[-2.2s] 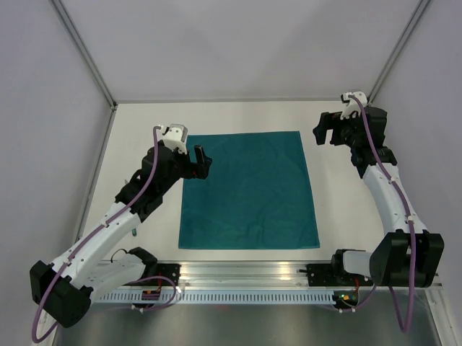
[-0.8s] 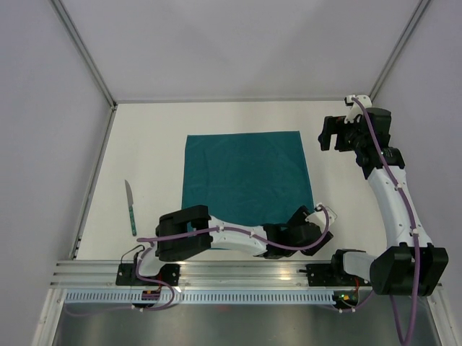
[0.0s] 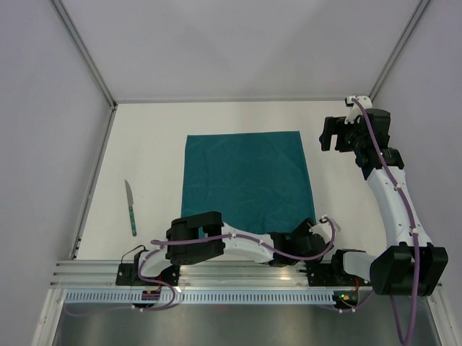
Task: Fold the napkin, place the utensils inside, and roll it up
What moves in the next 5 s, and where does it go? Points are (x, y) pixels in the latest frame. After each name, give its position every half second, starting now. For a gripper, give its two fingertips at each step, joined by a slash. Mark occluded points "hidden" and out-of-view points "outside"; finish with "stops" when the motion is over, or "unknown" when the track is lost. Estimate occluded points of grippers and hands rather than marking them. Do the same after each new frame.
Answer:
teal cloth napkin: (247, 191) (247, 191) (247, 191) (243, 187) (232, 179) (228, 176) (226, 175) (225, 174) stops
robot's left gripper: (308, 234)/(319, 248) (312, 238)/(315, 242) (314, 240)/(314, 240) (284, 197)/(284, 197) (242, 167)/(242, 167) (226, 148)/(226, 148) (214, 148)/(214, 148) (208, 140)/(208, 140) (206, 139)/(206, 139) (203, 138)/(203, 138) (202, 137)/(202, 137)
robot's right gripper: (322, 137)/(347, 135) (321, 139)/(347, 137) (321, 140)/(346, 138) (321, 140)/(346, 138) (317, 142)/(341, 139) (315, 144)/(339, 141) stops

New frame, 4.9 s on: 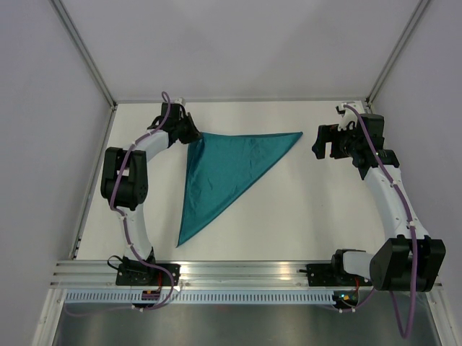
robot's left gripper: (202, 137)/(202, 137) (200, 137)/(200, 137) (199, 137)/(199, 137) (199, 140)/(199, 140) (186, 142)/(197, 137) (152, 178)/(165, 169) (125, 203)/(137, 190) (124, 212)/(136, 201) (129, 206)/(139, 196) (132, 200)/(140, 192) (137, 193)/(141, 188)
robot's right gripper: (314, 147)/(337, 144) (314, 148)/(337, 144) (314, 148)/(337, 144) (313, 148)/(337, 145) (313, 148)/(336, 144) (307, 150)/(329, 145) (299, 157)/(320, 153) (296, 160)/(316, 155) stops

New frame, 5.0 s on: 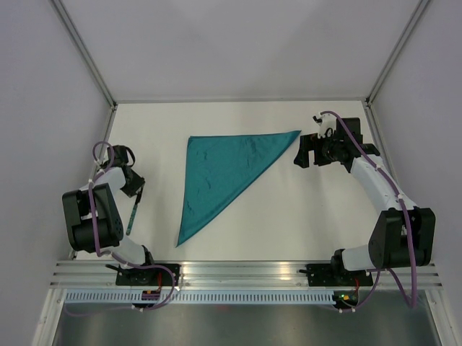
knife with green handle: (136, 206) (136, 205) (136, 205) (136, 205) (136, 205) (136, 205) (136, 205) (140, 205) (148, 203) (153, 201) (153, 201)
robot's left gripper: (137, 193)/(141, 188) (138, 189)/(143, 184) (127, 188)/(136, 177) (133, 225)/(139, 211) (123, 215)/(133, 202) (129, 214)/(141, 205) (132, 210)/(143, 202) (138, 204)/(146, 199) (146, 199)/(150, 196) (149, 197)/(157, 192) (152, 208)/(159, 202)

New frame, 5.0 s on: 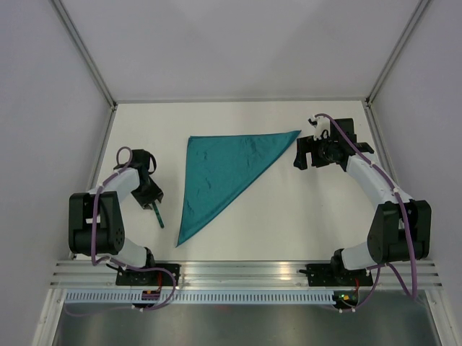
knife with green handle: (153, 201) (154, 194) (162, 171) (215, 164) (233, 173) (243, 178) (243, 179) (244, 179) (244, 181) stops
robot's left gripper: (152, 208)/(159, 202) (156, 203)/(156, 203) (159, 166)/(160, 166) (222, 167)/(222, 167) (240, 178)/(240, 179) (240, 183)/(241, 183) (241, 183)/(241, 183) (242, 184)/(242, 184) (242, 186)/(242, 186) (240, 185)/(245, 188) (241, 170)/(248, 174)
robot's right gripper: (295, 163)/(315, 159) (295, 164)/(315, 159) (295, 165)/(315, 159) (298, 161)/(318, 155) (300, 158)/(321, 152) stops

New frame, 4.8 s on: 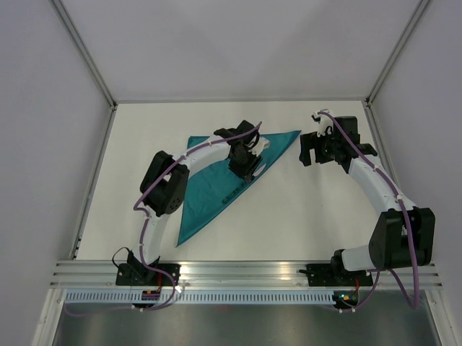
teal cloth napkin: (222, 171) (222, 171) (222, 171) (222, 171) (222, 171) (222, 171) (222, 171) (226, 166) (229, 162) (232, 161) (233, 161)
robot's left gripper: (243, 178)/(249, 182) (202, 123)/(213, 124) (163, 119)/(177, 118) (158, 128)/(172, 127) (157, 128)/(171, 128) (158, 131)/(171, 130) (160, 131)/(173, 130) (169, 129)/(183, 128) (184, 129)/(197, 129) (193, 131)/(205, 132) (200, 138)/(212, 138)
robot's right gripper: (301, 158)/(322, 151) (271, 169)/(288, 157) (209, 232)/(213, 210) (187, 252)/(188, 231) (184, 248)/(185, 232) (183, 241)/(183, 235) (185, 232)/(185, 231) (201, 190)/(202, 189) (238, 172)/(238, 172) (256, 168)/(256, 168) (260, 167)/(261, 166)

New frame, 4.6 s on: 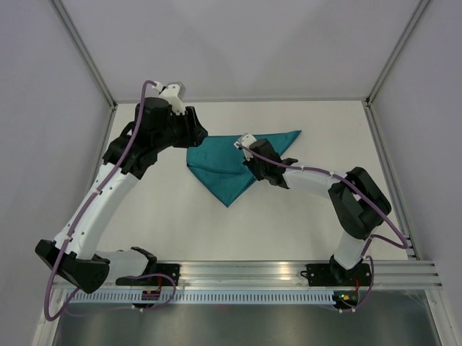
robot's left gripper: (195, 132)/(207, 133) (202, 140)/(213, 140) (210, 152)/(220, 153) (230, 174)/(235, 174) (243, 172)/(247, 172) (231, 165)/(237, 164) (217, 167)/(223, 166) (217, 172)/(223, 171) (217, 169)/(223, 168) (218, 164)/(224, 164) (221, 163)/(227, 163)
robot's right gripper: (257, 167)/(257, 167) (259, 168)/(263, 165) (267, 159)/(278, 153) (267, 155)/(278, 150) (282, 153)/(293, 150) (284, 159)/(296, 156) stops

